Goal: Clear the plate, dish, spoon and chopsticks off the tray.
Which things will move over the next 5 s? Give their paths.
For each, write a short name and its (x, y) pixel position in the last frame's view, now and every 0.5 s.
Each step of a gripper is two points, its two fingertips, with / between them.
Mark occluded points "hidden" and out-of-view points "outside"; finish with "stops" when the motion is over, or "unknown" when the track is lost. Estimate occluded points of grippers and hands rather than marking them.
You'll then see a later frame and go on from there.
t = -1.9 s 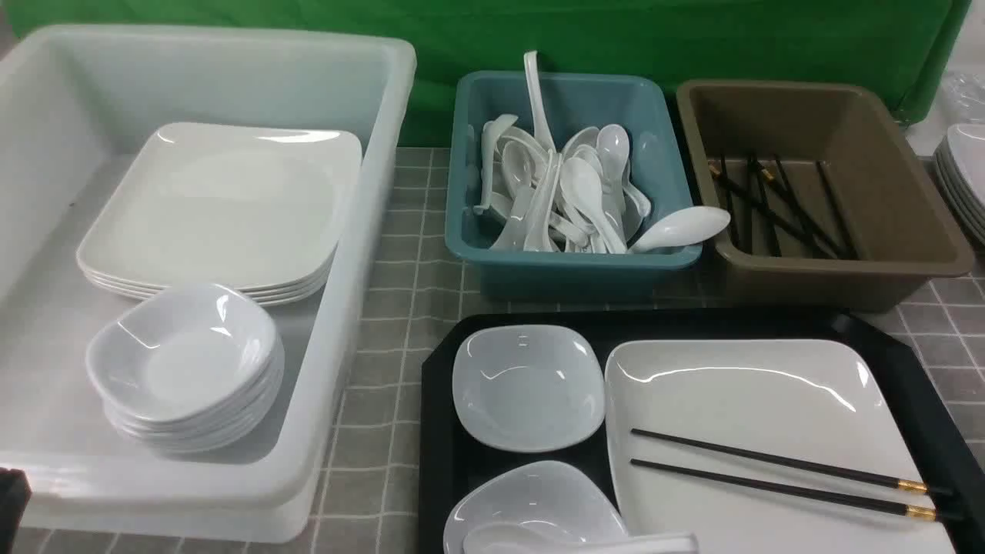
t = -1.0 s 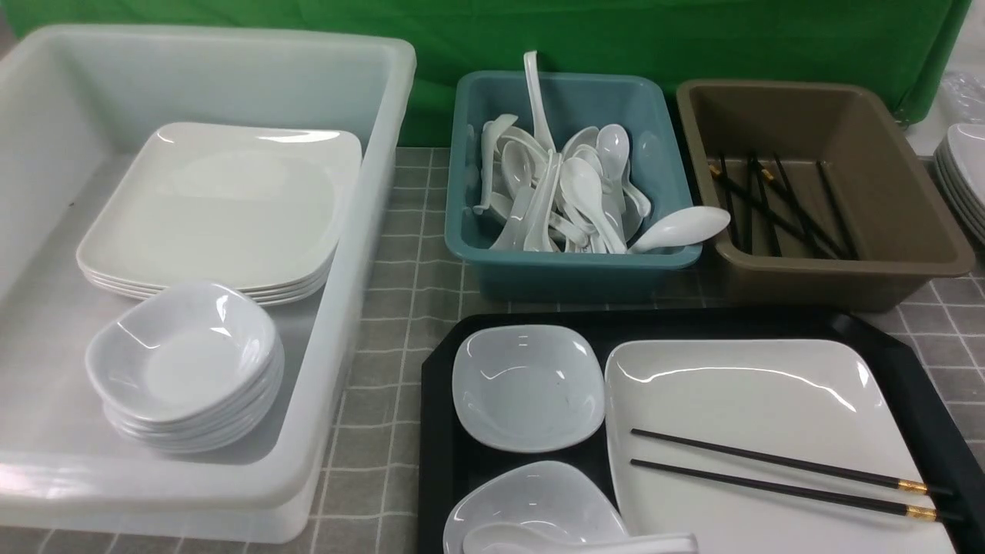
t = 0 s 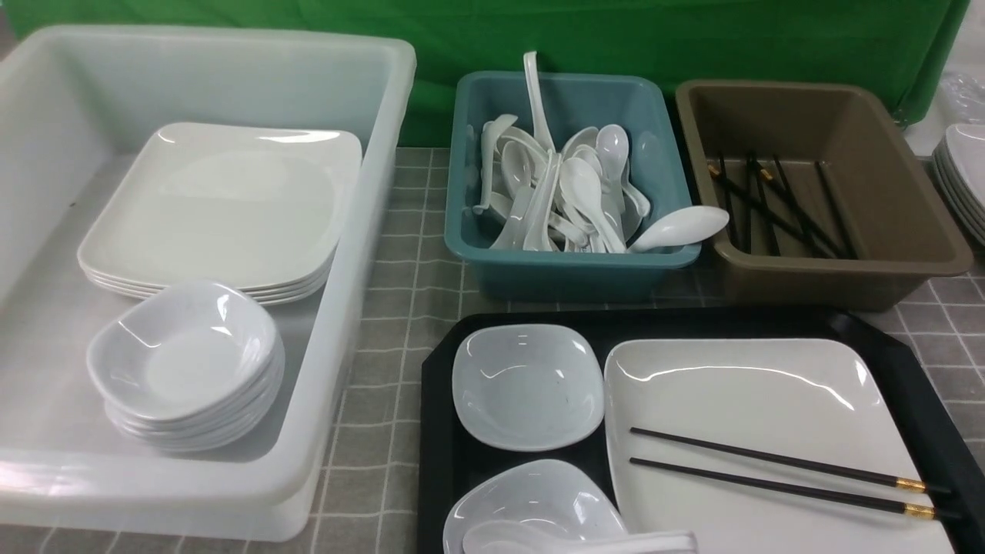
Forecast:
black chopstick with gold band: (793, 463) (793, 463) (793, 463) (793, 463) (798, 464) (810, 415) (838, 176) (813, 158) (788, 209) stops
black chopstick with gold band: (796, 491) (796, 491) (796, 491) (796, 491) (800, 480) (810, 423) (834, 185) (796, 162) (765, 211) stops
robot's left gripper: outside (213, 350)/(213, 350) (468, 456)/(468, 456) (547, 414)/(547, 414) (574, 361)/(574, 361) (610, 265)/(610, 265) (663, 67)/(664, 67) (648, 156)/(648, 156) (591, 305)/(591, 305) (564, 387)/(571, 395) (578, 480)/(611, 541)
robot's right gripper: outside (947, 449)/(951, 447) (776, 492)/(816, 438) (765, 512)/(795, 457) (788, 505)/(794, 492) (782, 428)/(791, 415) (843, 20)/(860, 16) (795, 102)/(824, 97) (896, 138)/(903, 137) (897, 405)/(899, 403) (952, 514)/(955, 512)

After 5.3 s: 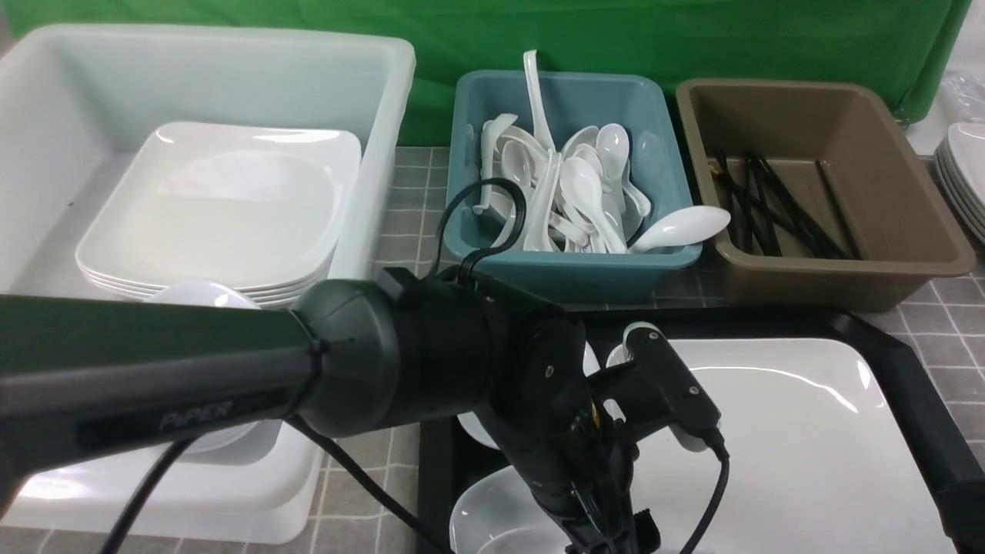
white soup spoon: hidden hidden (597, 520) (572, 319) (548, 136) (556, 212) stops
small white dish: (540, 531) (542, 532) (543, 534) (543, 536) (543, 537) (543, 537) (543, 537) (543, 537) (547, 543) (541, 504) (424, 306)
robot's left gripper: (598, 494)/outside (600, 515)/outside (620, 512)/(621, 514) (616, 339)/(618, 340) (559, 44)/(561, 44) (528, 116)/(570, 118) (519, 428)/(520, 428) (496, 444)/(533, 474) (489, 490)/(530, 522) (504, 490)/(509, 494) (346, 226)/(350, 226)
robot's right gripper: (953, 509)/(956, 507) (952, 508)/(956, 506) (952, 508)/(956, 505) (946, 497)/(951, 494) (884, 405)/(886, 404) (872, 393)/(874, 392) (868, 398)/(871, 397) (867, 398)/(870, 396) (865, 396)/(868, 395) (876, 382)/(879, 380) (762, 229)/(764, 226)

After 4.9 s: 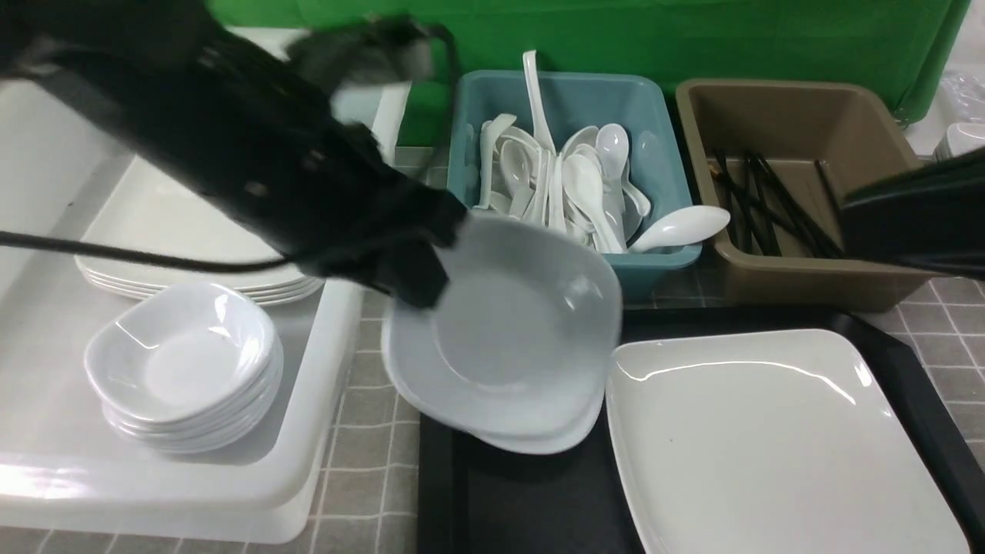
small white dish: (502, 326) (111, 225) (146, 285) (182, 345) stops
small white dish: (526, 388) (526, 388) (526, 388) (526, 388) (526, 388) (526, 388) (526, 388) (526, 388) (528, 391) (520, 388) (388, 277)
robot's left gripper: (435, 293)/(439, 294) (26, 246)/(29, 244) (98, 318)/(111, 306) (45, 361)/(95, 336) (198, 270)/(199, 270) (496, 332)/(506, 335) (468, 337)/(516, 360) (472, 324)/(522, 342) (480, 349)/(525, 364) (473, 369)/(488, 375) (483, 279)/(487, 280)
robot's right gripper: (852, 229)/(853, 226) (413, 275)/(415, 271) (275, 267)/(277, 263) (302, 267)/(305, 262) (717, 129)/(721, 125) (902, 318)/(907, 314) (924, 312)/(929, 308) (917, 294)/(922, 289) (917, 293)/(922, 289) (894, 278)/(899, 274) (856, 258)/(861, 254)

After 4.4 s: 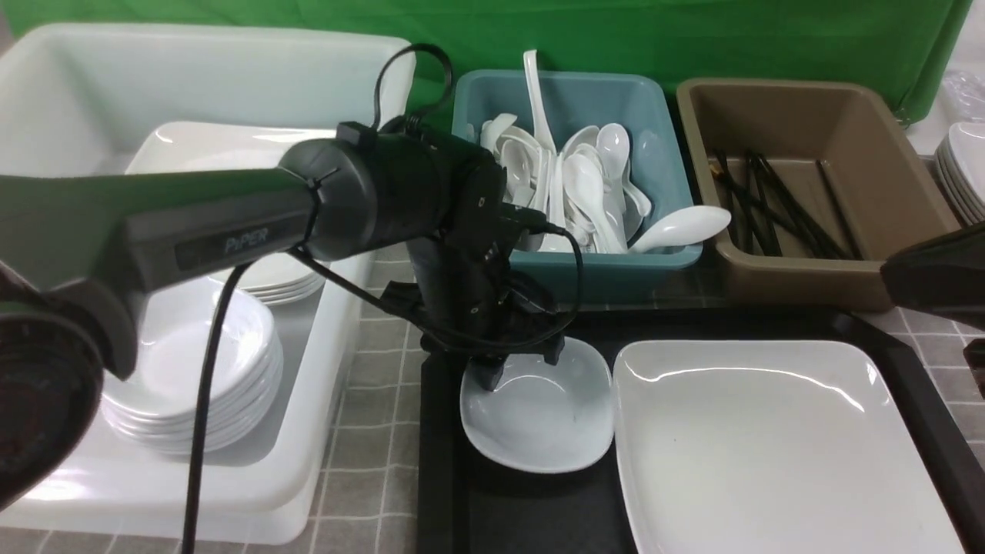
small white dish: (537, 403) (406, 292) (275, 181) (188, 327) (175, 342) (174, 342) (174, 342) hidden hidden hidden (174, 342)
large white square plate: (782, 460) (782, 460) (782, 460) (782, 460) (782, 460) (782, 460) (782, 460) (782, 460) (783, 460) (792, 455) (728, 398)
robot's left gripper: (475, 371)/(493, 377) (487, 295)/(491, 296) (209, 124)/(214, 124) (111, 341)/(115, 338) (37, 358)/(92, 332) (274, 183)/(277, 182) (585, 328)/(597, 331) (603, 346)/(655, 365) (634, 374)/(669, 381) (655, 357)/(668, 360) (638, 255)/(641, 256)
robot's right gripper: (898, 277)/(902, 273) (872, 264)/(877, 260) (597, 229)/(599, 225) (336, 292)/(339, 288) (416, 303)/(418, 299) (884, 149)/(888, 146) outside outside outside outside outside

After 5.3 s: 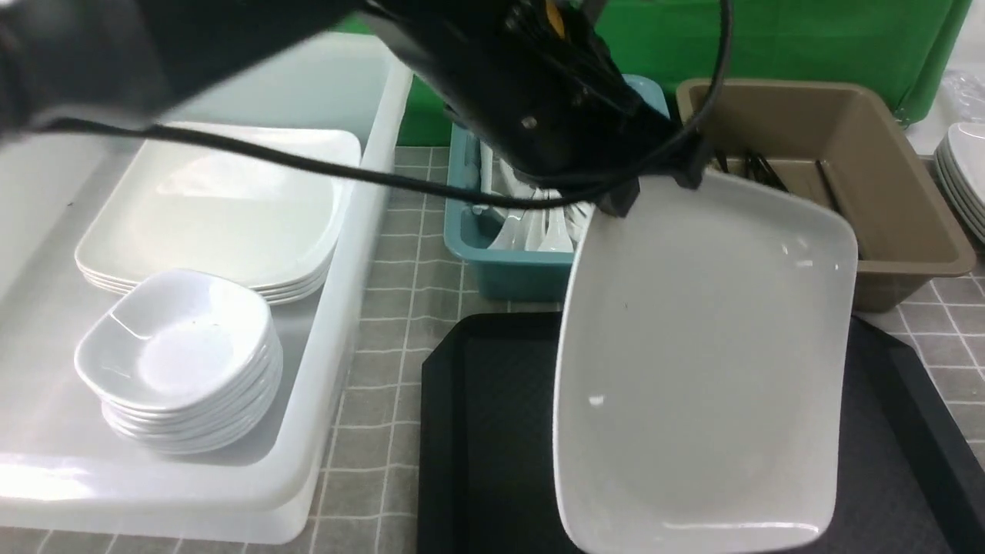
large white square plate: (702, 363) (401, 131) (210, 78) (178, 143) (197, 182) (209, 206) (217, 202) stops
robot's left gripper: (622, 195)/(626, 196) outside outside (35, 157)/(37, 154) (58, 204)/(67, 192) (26, 226)/(67, 187) (117, 141)/(120, 140) (163, 306)/(163, 306) (54, 445)/(54, 445) outside outside
robot's right gripper: outside (783, 76)/(786, 74) (467, 60)/(470, 57) (342, 94)/(345, 91) (338, 91)/(341, 89) (360, 133)/(363, 130) outside outside outside outside outside

